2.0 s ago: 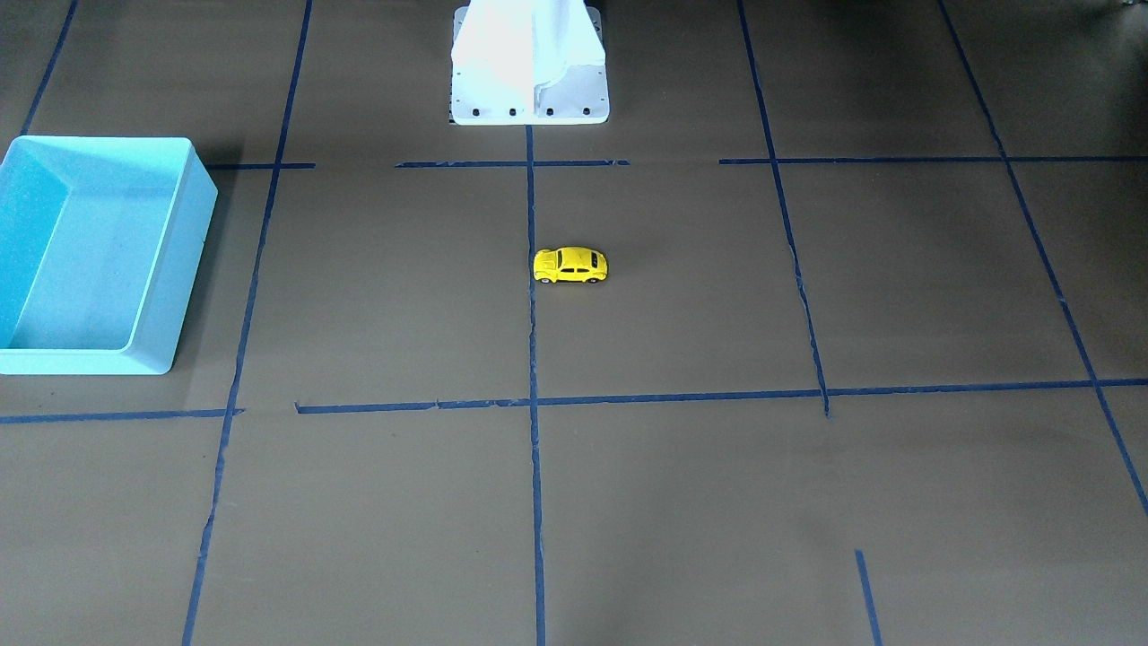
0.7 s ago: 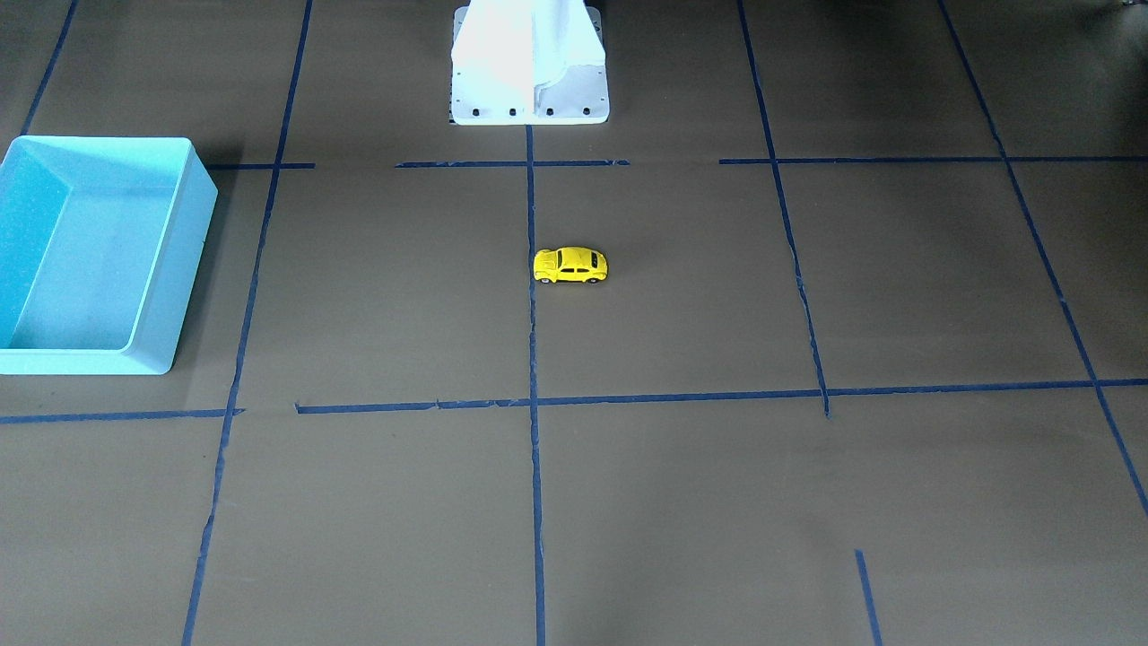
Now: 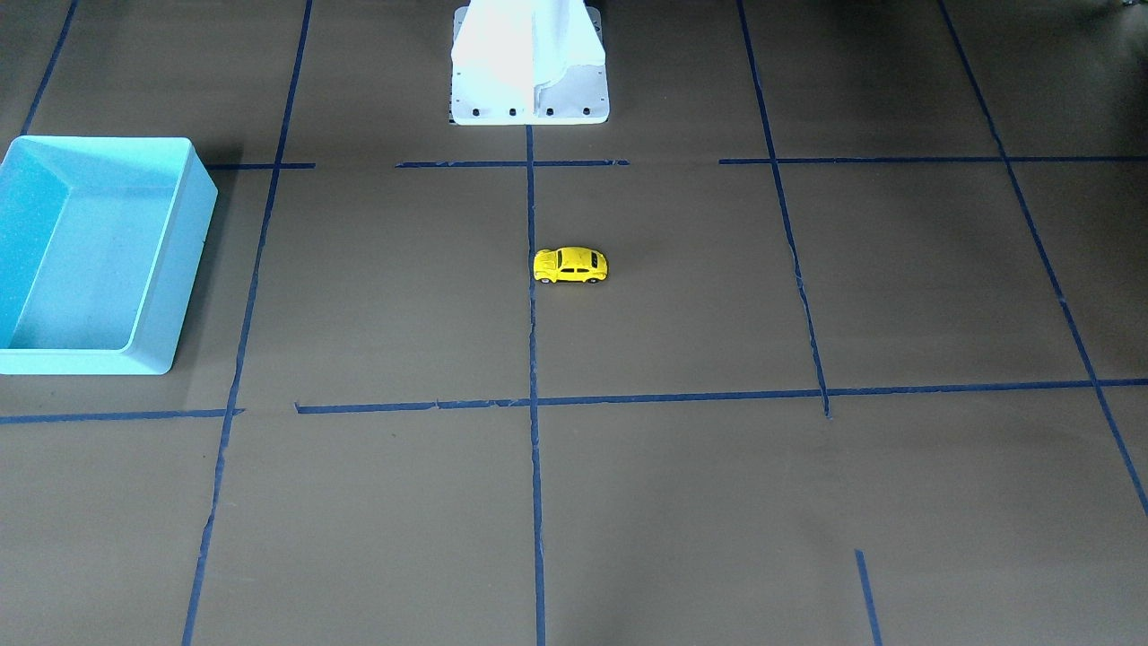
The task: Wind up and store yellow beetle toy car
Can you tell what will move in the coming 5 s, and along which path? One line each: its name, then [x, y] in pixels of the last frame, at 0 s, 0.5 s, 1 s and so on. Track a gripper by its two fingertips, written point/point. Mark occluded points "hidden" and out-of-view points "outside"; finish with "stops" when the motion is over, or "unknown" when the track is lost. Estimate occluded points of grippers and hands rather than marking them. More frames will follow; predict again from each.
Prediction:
robot's left gripper: outside outside [1139, 201]/[1060, 178] [978, 244]/[904, 206] [837, 243]/[786, 194] [732, 260]/[710, 204] [678, 286]/[665, 229] [611, 267]/[603, 213] [577, 268]/[573, 215] [572, 283]/[568, 230] [564, 287]/[562, 235]

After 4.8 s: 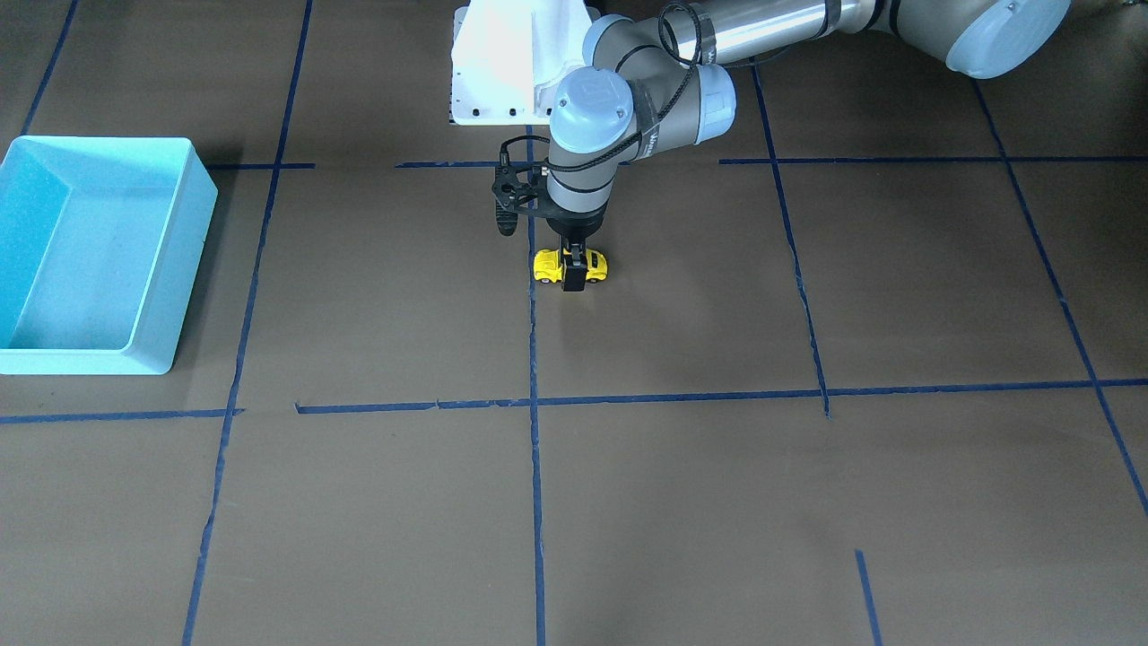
yellow beetle toy car: [570, 266] [570, 266] [570, 266] [570, 266] [568, 268] [567, 269] [569, 278] [568, 278] [574, 279] [594, 280] [615, 282]
robot's left gripper: [567, 286]/[564, 234] [561, 289]/[559, 238] [558, 286]/[557, 236] [557, 284]/[556, 241] [552, 280]/[552, 252] [552, 289]/[552, 261] [553, 292]/[553, 265] [547, 292]/[547, 264] [555, 290]/[555, 263] [570, 290]/[570, 263] [598, 295]/[597, 268]

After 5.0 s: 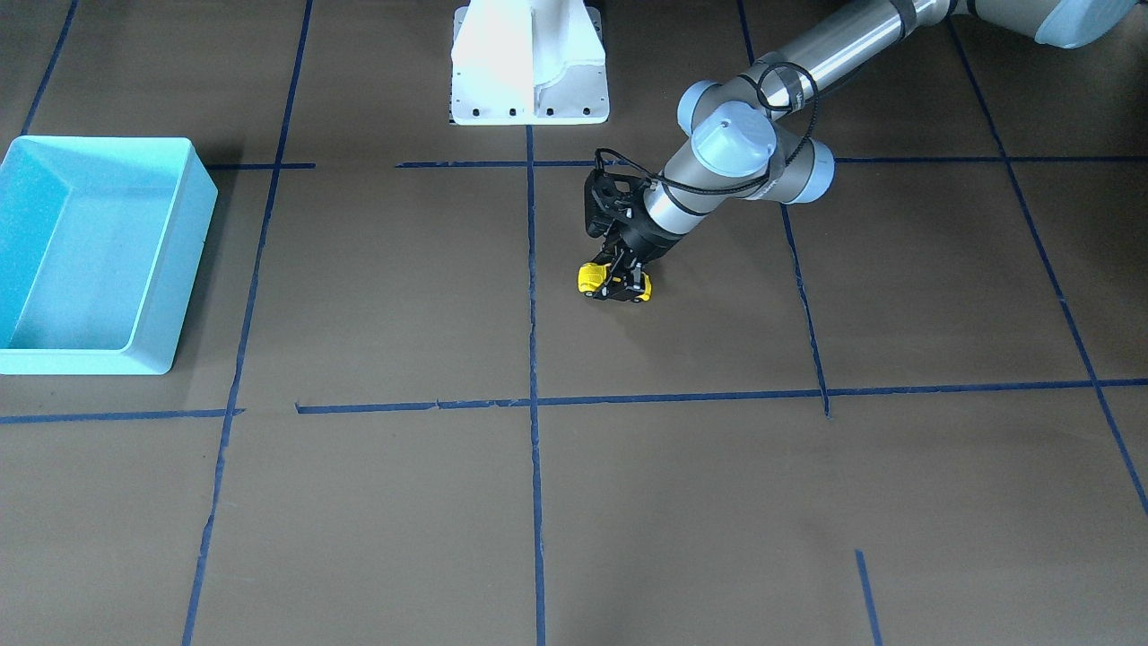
yellow beetle toy car: [615, 282] [635, 279] [655, 276] [559, 266] [405, 253] [251, 240] stops
robot's left gripper: [598, 295]/[597, 268] [658, 298]/[656, 270] [719, 301]/[714, 258] [753, 310]/[742, 258] [800, 314]/[779, 256] [856, 288]/[818, 229] [982, 276]/[923, 232] [1120, 271]/[1044, 250] outside outside outside
robot's right gripper: outside outside outside outside outside outside outside outside outside [76, 168]/[12, 218] [200, 191]/[165, 245]

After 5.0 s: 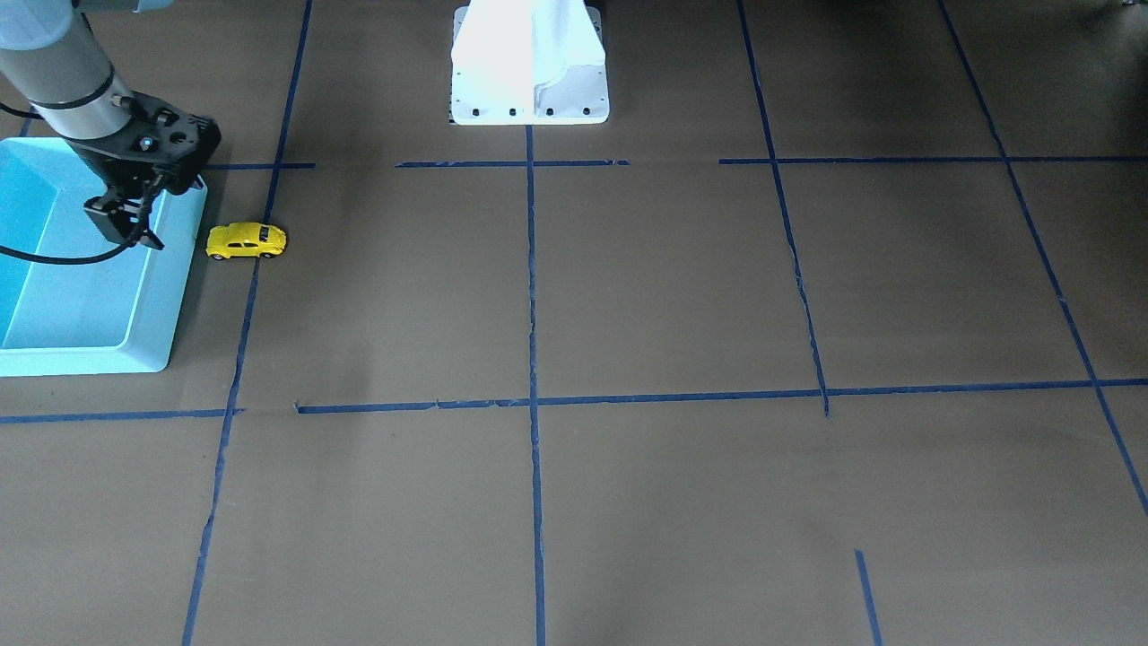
yellow beetle toy car: [246, 240] [246, 240] [247, 240] [248, 240] [237, 234] [204, 217] [171, 199] [127, 199] [84, 229] [82, 247] [80, 265]
robot's right gripper: [200, 191]/[165, 245] [244, 199]/[225, 252] [242, 211]/[229, 262] [245, 220]/[233, 270] [247, 228]/[237, 265] [238, 214]/[231, 238] [198, 166]/[188, 191] [123, 192]/[117, 219] [69, 216]/[64, 244] [69, 255]/[62, 281] [79, 260]/[71, 286]

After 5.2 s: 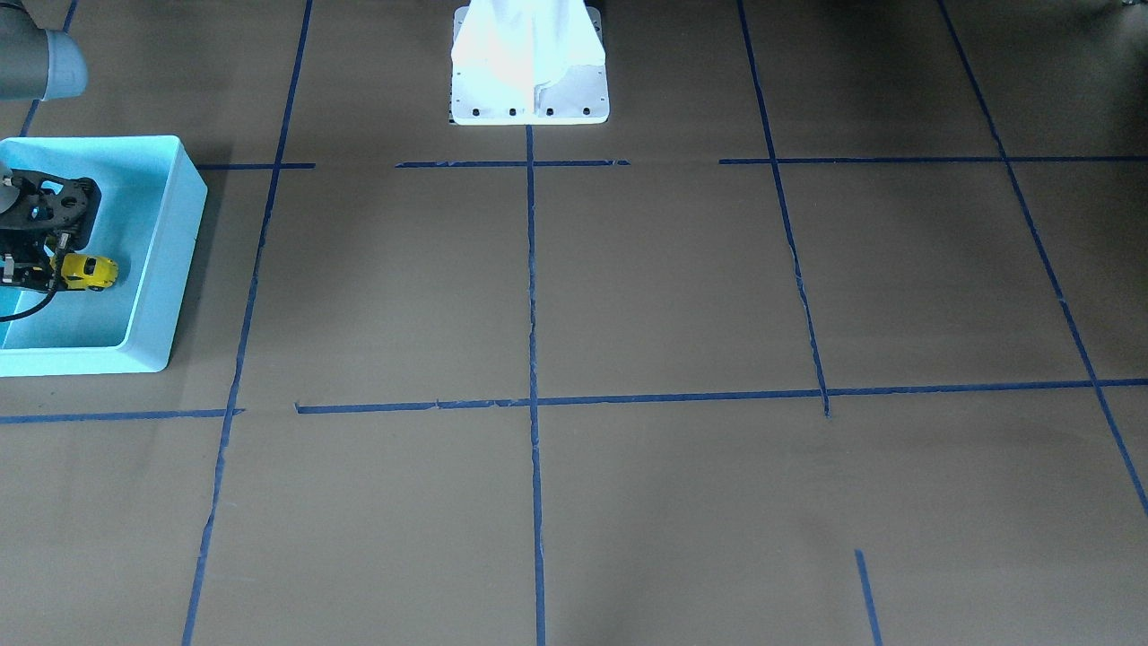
robot's right gripper: [83, 260]/[76, 286] [90, 259]/[83, 285] [96, 257]/[87, 285] [107, 231]/[92, 283] [40, 180]/[4, 237] outside outside outside outside stops

